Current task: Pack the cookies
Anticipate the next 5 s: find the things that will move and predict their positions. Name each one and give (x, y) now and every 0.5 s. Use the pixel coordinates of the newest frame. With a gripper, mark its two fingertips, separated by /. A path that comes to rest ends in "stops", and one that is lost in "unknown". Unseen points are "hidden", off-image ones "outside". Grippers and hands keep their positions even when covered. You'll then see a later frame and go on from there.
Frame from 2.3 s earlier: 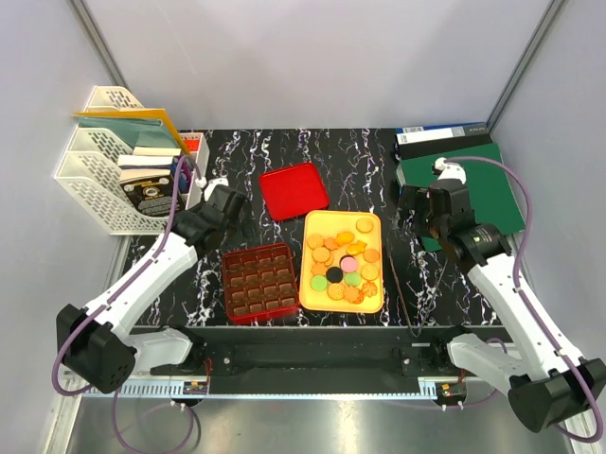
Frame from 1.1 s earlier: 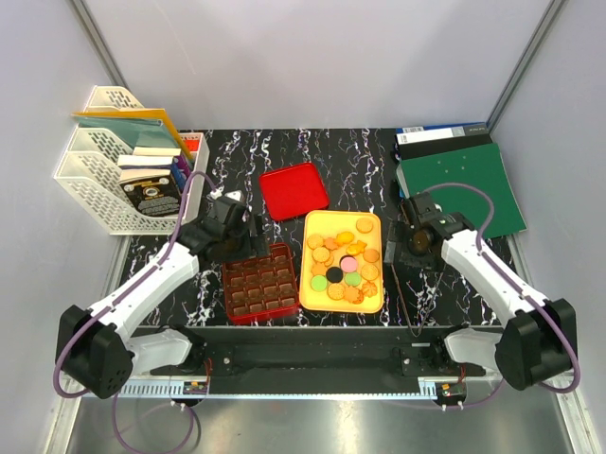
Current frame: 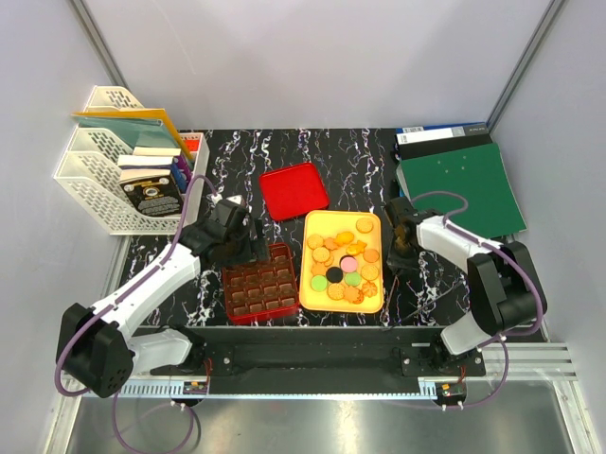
metal tongs: (412, 298) (420, 263) (426, 239) (425, 238) (425, 238) (425, 238) (425, 238) (426, 240) (429, 240) (406, 231) (384, 228)
green binder: (461, 196) (461, 196) (461, 196) (461, 196) (461, 196) (461, 195) (461, 194) (459, 191) (450, 183) (445, 180) (445, 180)
robot's left gripper: (237, 261)/(269, 255) (236, 262)/(267, 257) (236, 262)/(267, 258) (237, 262)/(269, 258) (242, 268)/(272, 264) (242, 271)/(272, 268) (241, 273)/(271, 269) (239, 274)/(270, 270) (239, 275)/(270, 271) (241, 275)/(271, 271) (246, 269)/(276, 263)
robot's right gripper: (397, 273)/(397, 273) (408, 232)/(408, 232) (416, 213)/(424, 214) (416, 215)/(433, 222) (407, 242)/(430, 263) (406, 245)/(428, 267) (411, 251)/(433, 272) (417, 248)/(430, 259) (425, 255)/(427, 257) (412, 250)/(415, 251) (376, 241)/(379, 241)

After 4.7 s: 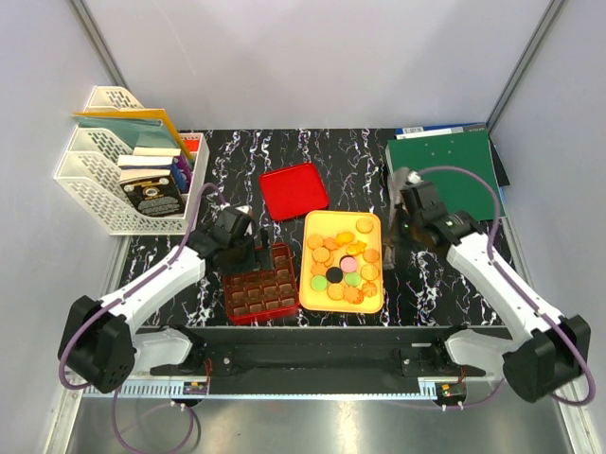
metal tongs: (392, 225) (379, 230) (382, 234) (364, 240) (369, 240) (372, 242) (362, 265) (354, 287) (357, 296) (356, 299) (359, 304)
robot's left gripper: (243, 270)/(274, 266) (246, 269)/(276, 263) (243, 269)/(273, 262) (236, 268)/(267, 260) (230, 270)/(262, 263) stops
robot's right gripper: (388, 242)/(391, 243) (377, 248)/(384, 247) (381, 245)/(392, 244) (370, 256)/(386, 253) (370, 262)/(385, 258) (375, 256)/(388, 253) (370, 282)/(384, 276) (359, 305)/(373, 298) (369, 309)/(385, 304) (360, 322)/(376, 317) (360, 319)/(377, 315)

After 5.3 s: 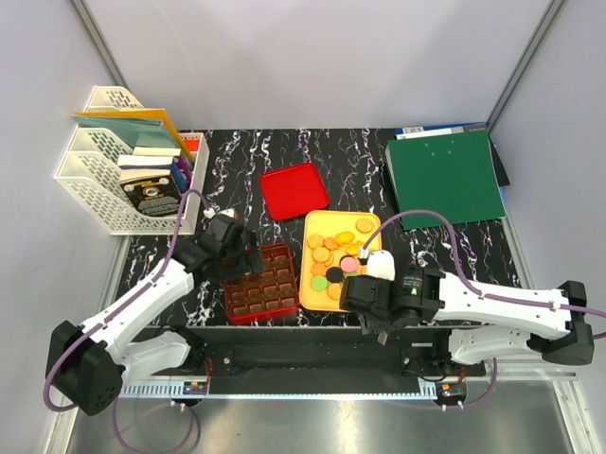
metal tongs: (365, 309) (363, 310) (355, 308) (347, 309) (352, 316) (346, 307) (332, 283) (316, 270) (297, 265) (288, 269) (281, 270)
robot's left gripper: (231, 274)/(263, 266) (230, 278)/(262, 270) (230, 278)/(261, 270) (230, 278)/(262, 270) (231, 278)/(263, 270) (232, 277)/(263, 270) (232, 266)/(264, 258) (218, 262)/(250, 251) (213, 270)/(245, 258) stops
robot's right gripper: (366, 325)/(382, 322) (368, 326)/(378, 324) (355, 318)/(374, 314) (356, 329)/(372, 323) (363, 334)/(373, 330) (356, 325)/(363, 322) (339, 298)/(346, 296) (332, 287)/(338, 283) (311, 277)/(317, 273) (303, 283)/(309, 279) (296, 286)/(308, 276)

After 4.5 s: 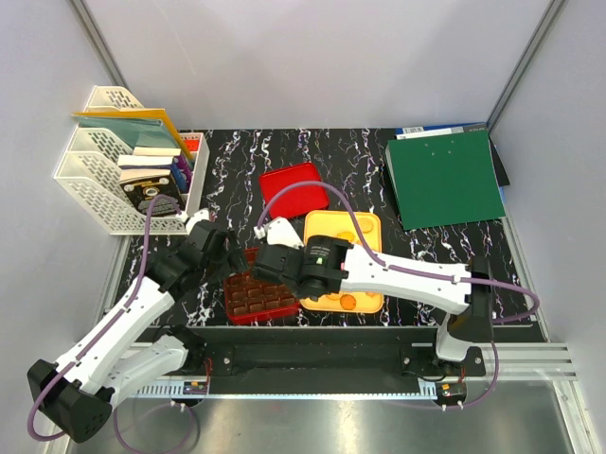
metal tongs: (287, 270) (280, 270) (326, 246) (372, 232) (389, 225) (401, 222) (412, 228) (426, 234) (424, 257) (423, 264) (425, 263)
robot's left gripper: (212, 274)/(245, 262) (212, 274)/(245, 263) (216, 273)/(248, 262) (235, 270)/(266, 261) (286, 237)/(313, 228) (230, 271)/(261, 260) (226, 279)/(258, 270) (232, 260)/(263, 250) (234, 260)/(265, 252) (239, 260)/(270, 253) (240, 266)/(271, 259)
robot's right gripper: (302, 283)/(308, 279) (296, 285)/(309, 276) (322, 265)/(335, 259) (373, 240)/(380, 239) (392, 240)/(399, 240) (404, 243)/(410, 244) (410, 250)/(415, 251) (421, 245)/(430, 248) (410, 255)/(435, 265) (414, 252)/(439, 267) (411, 258)/(433, 274)

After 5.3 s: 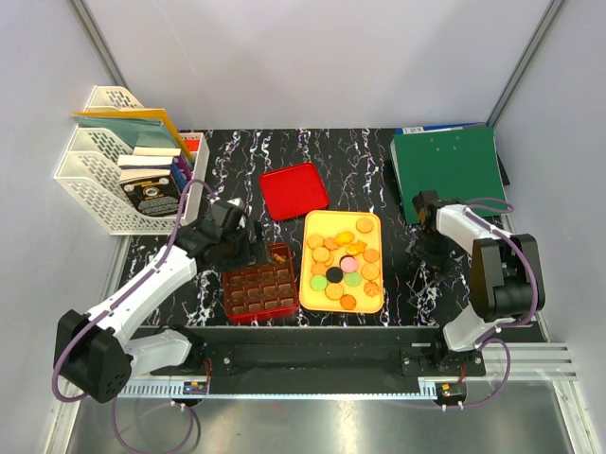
metal tongs: (426, 263) (428, 263) (430, 262) (433, 257) (416, 244) (391, 242) (385, 243) (386, 245) (385, 253) (382, 264) (379, 275)
robot's left gripper: (240, 266)/(271, 259) (242, 265)/(272, 258) (242, 266)/(272, 259) (242, 266)/(272, 259) (244, 264)/(274, 257) (247, 258)/(277, 249) (245, 257)/(275, 247) (244, 261)/(274, 251) (242, 263)/(272, 253) stops
robot's right gripper: (418, 265)/(440, 280) (422, 269)/(440, 280) (428, 273)/(433, 276) (431, 275)/(431, 275) (427, 243)/(427, 243) (384, 249)/(384, 249) (385, 253)/(393, 251) (386, 253)/(396, 252) (377, 266)/(388, 264) (380, 273)/(392, 270) (385, 283)/(399, 280)

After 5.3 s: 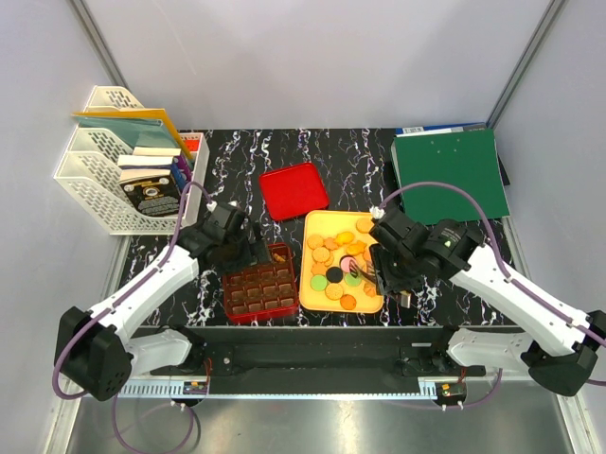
metal tongs: (378, 281) (382, 289) (385, 297) (386, 299) (384, 301) (378, 293) (367, 274) (339, 267) (303, 264) (295, 270) (288, 278)
orange swirl cookie: (371, 288) (371, 288) (371, 288) (369, 288) (367, 287) (361, 281) (347, 262) (317, 258) (281, 264) (275, 274) (272, 284)
robot's left gripper: (240, 269)/(270, 259) (240, 272)/(270, 262) (240, 272)/(270, 262) (240, 272)/(270, 262) (240, 270)/(271, 261) (241, 269)/(271, 260) (241, 251)/(272, 240) (227, 249)/(258, 237) (210, 252)/(242, 238) (209, 257)/(240, 242) (208, 259)/(239, 244)
robot's right gripper: (379, 291)/(393, 288) (382, 297)/(397, 295) (385, 307)/(400, 306) (386, 311)/(397, 310) (378, 309)/(393, 308) (381, 310)/(392, 309) (368, 284)/(378, 283) (343, 277)/(353, 275) (305, 271)/(314, 267) (296, 278)/(305, 274) (288, 281)/(303, 273)

